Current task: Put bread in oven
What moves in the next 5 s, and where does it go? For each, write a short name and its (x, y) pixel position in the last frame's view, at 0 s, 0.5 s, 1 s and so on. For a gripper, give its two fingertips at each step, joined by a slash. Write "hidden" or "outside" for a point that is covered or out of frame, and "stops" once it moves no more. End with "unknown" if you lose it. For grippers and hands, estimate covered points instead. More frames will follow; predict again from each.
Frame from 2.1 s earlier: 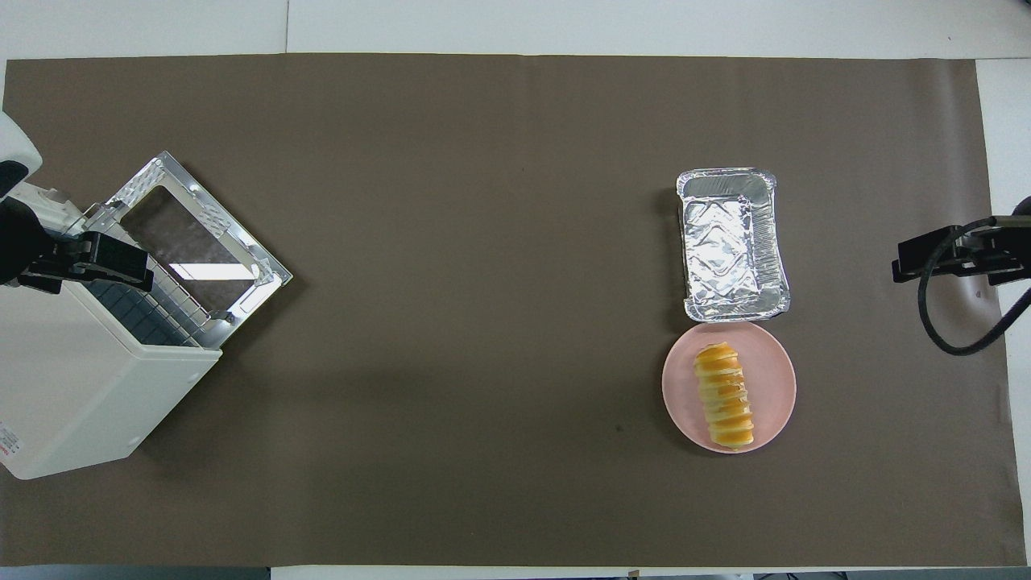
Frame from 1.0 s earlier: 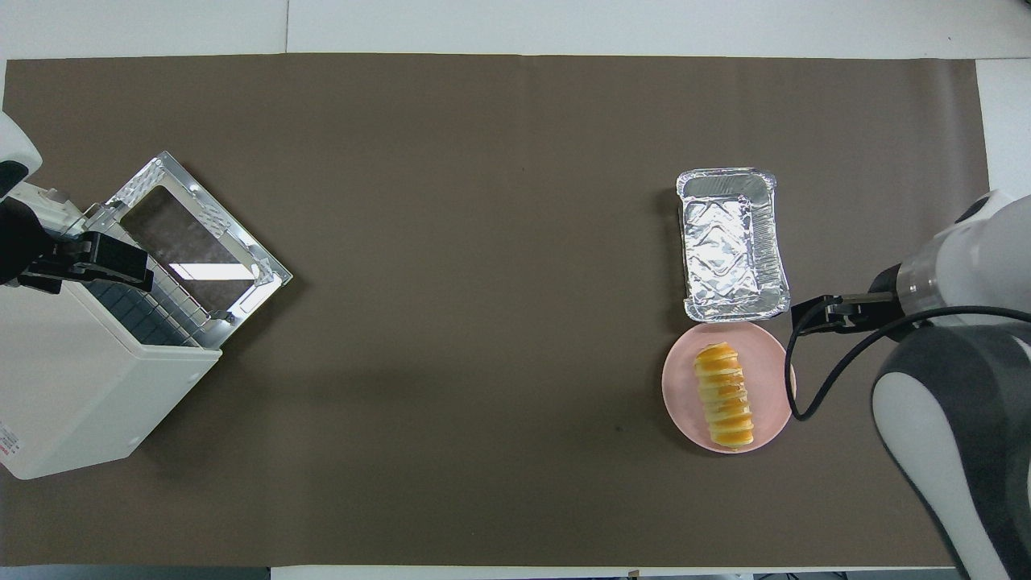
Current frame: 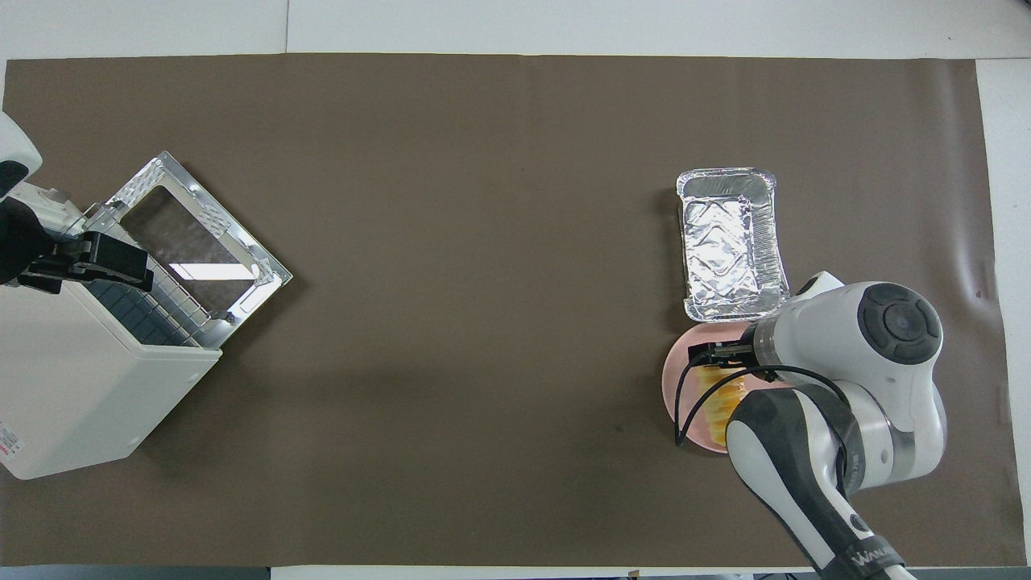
ridged yellow bread roll: (725, 395) (725, 395) (724, 394) (726, 375) (765, 291) (744, 229) (713, 241) (707, 250) (707, 250) (708, 250) (718, 250)
robot's right gripper: (757, 358)/(699, 359) (752, 380)/(694, 380) (733, 390)/(698, 388) (721, 385)/(710, 384) (768, 303)/(760, 303) (740, 224)/(733, 223) (712, 239)/(705, 239) (724, 246)/(691, 245) (777, 225)/(721, 226) (804, 253)/(752, 253) (777, 257)/(765, 257)

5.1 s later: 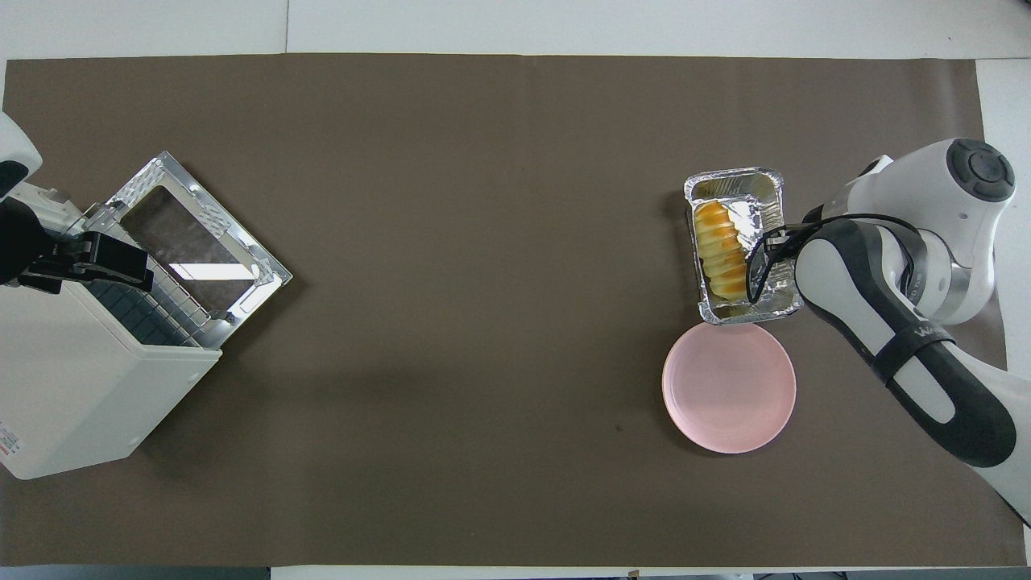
ridged yellow bread roll: (720, 250) (690, 232) (585, 224) (502, 229) (478, 234) (482, 237) (482, 237) (482, 237) hidden (482, 237) (482, 237)
aluminium foil tray: (743, 245) (709, 225) (603, 221) (517, 228) (491, 233) stops
robot's left gripper: (141, 279)/(54, 282) (141, 279)/(54, 282) (141, 279)/(54, 282) (141, 279)/(54, 282) (141, 279)/(54, 282) (149, 279)/(62, 281) (236, 261)/(150, 261) (435, 228)/(361, 236) (546, 234)/(480, 248) (573, 258)/(516, 271) (570, 266)/(527, 277)
robot's right gripper: (774, 257)/(768, 257) (745, 239)/(744, 239) (633, 237)/(632, 237) (547, 250)/(546, 250) (531, 254)/(530, 254) (552, 252)/(529, 248) (669, 206)/(618, 195) (893, 209)/(817, 204) (930, 249)/(849, 248) (937, 262)/(854, 260) (937, 262)/(854, 261)

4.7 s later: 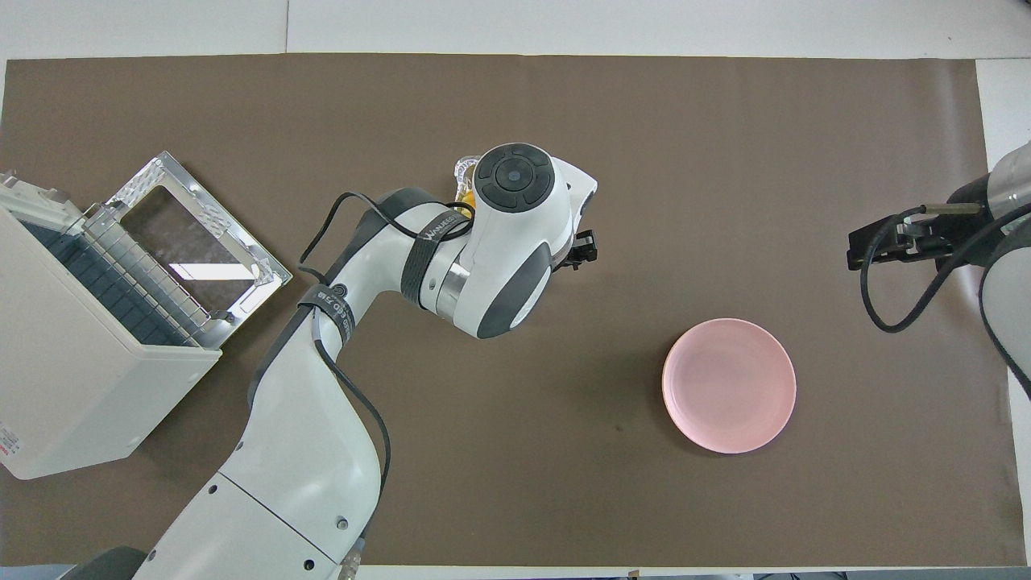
ridged yellow bread roll: (482, 237) (481, 237) (473, 239) (436, 222) (337, 224) (230, 229) (148, 235) (113, 248) (94, 268) (92, 276) (92, 283)
aluminium foil tray: (495, 235) (494, 235) (487, 237) (447, 226) (347, 214) (236, 222) (151, 230) (114, 241) (97, 260) (94, 268) (93, 275)
robot's left gripper: (571, 261)/(521, 272) (567, 266)/(527, 276) (536, 263)/(535, 264) (495, 245)/(494, 246) (392, 205)/(391, 206) (275, 201)/(274, 202) (218, 204)/(217, 205) (179, 221)/(178, 221) (160, 243)/(159, 244) (156, 257)/(155, 257) (154, 268)/(153, 269)

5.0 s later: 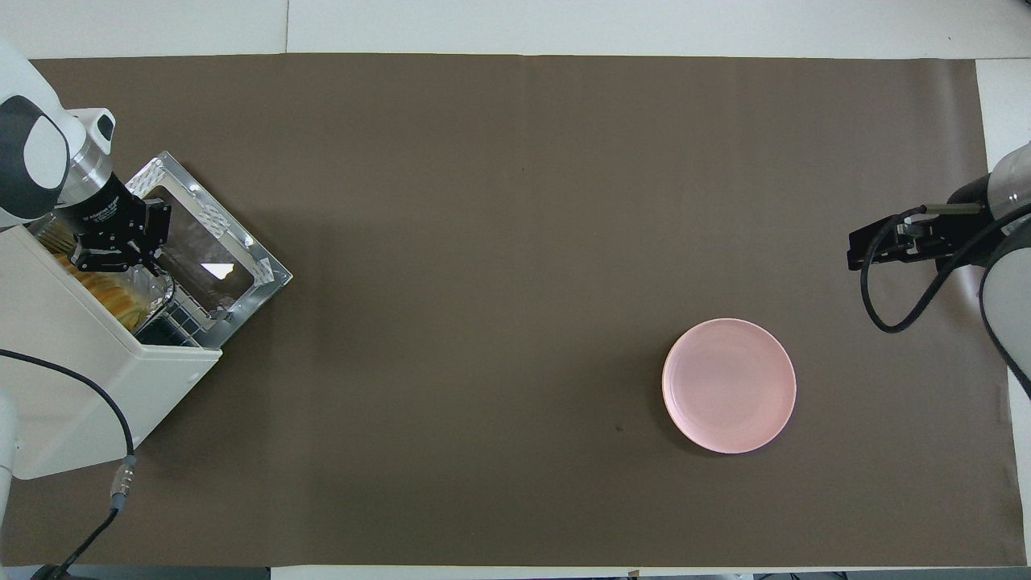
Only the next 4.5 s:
robot's left gripper: (154, 268)/(153, 269) (161, 266)/(141, 279) (174, 226)/(113, 262) (173, 197)/(104, 224) (119, 221)/(37, 239) (54, 291)/outside (89, 324)/outside (74, 302)/outside (97, 300)/(10, 295) (133, 284)/(46, 282)

